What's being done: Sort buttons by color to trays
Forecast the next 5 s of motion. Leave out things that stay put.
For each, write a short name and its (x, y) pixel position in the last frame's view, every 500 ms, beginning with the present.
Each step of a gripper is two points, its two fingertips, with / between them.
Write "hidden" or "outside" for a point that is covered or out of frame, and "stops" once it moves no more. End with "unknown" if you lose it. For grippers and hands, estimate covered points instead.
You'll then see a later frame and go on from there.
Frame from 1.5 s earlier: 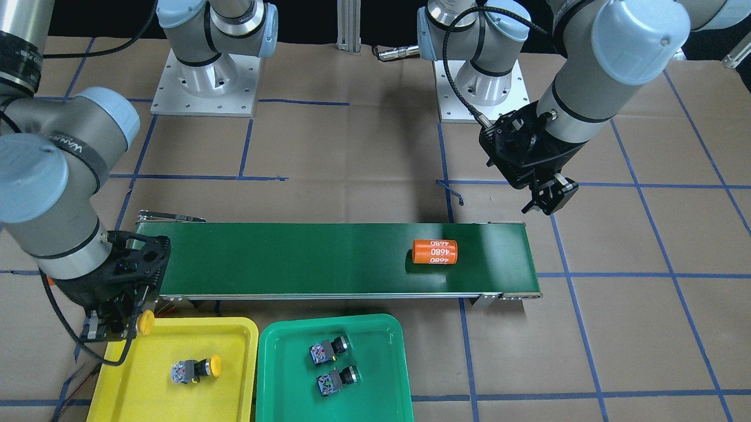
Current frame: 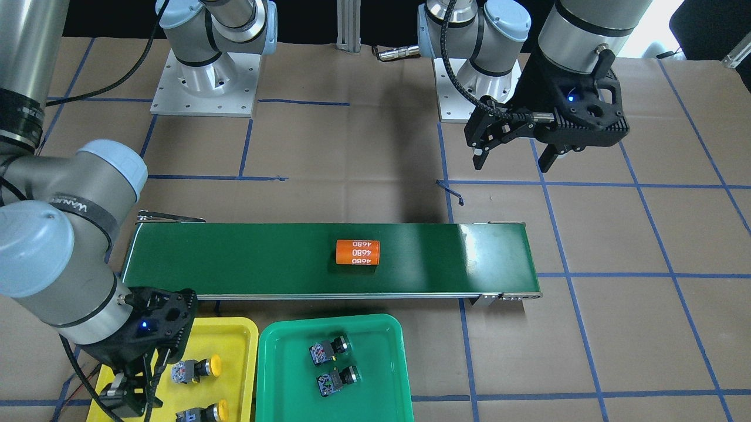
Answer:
orange cylinder with white numbers: (358, 252) (332, 252) (306, 252) (279, 252) (253, 252) (226, 252) (199, 252) (173, 251) (146, 251) (116, 253) (114, 234)
robot's left gripper: (538, 169)/(478, 167) (540, 161)/(480, 158) (539, 151)/(480, 148) stops
robot's right gripper: (176, 345)/(157, 404) (178, 250)/(132, 299) (192, 181)/(132, 206) (211, 157)/(148, 164) (182, 159)/(118, 162) (177, 153)/(113, 151) (196, 149)/(134, 143) stops

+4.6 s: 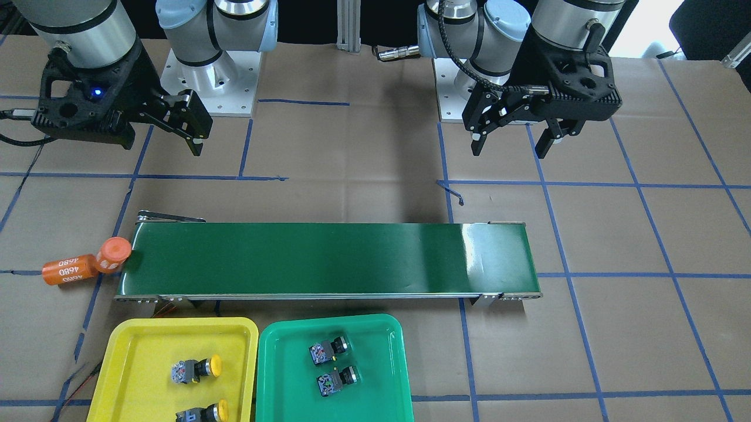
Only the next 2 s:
orange cylinder with white numbers: (113, 253) (115, 231) (120, 212) (130, 200) (141, 189)

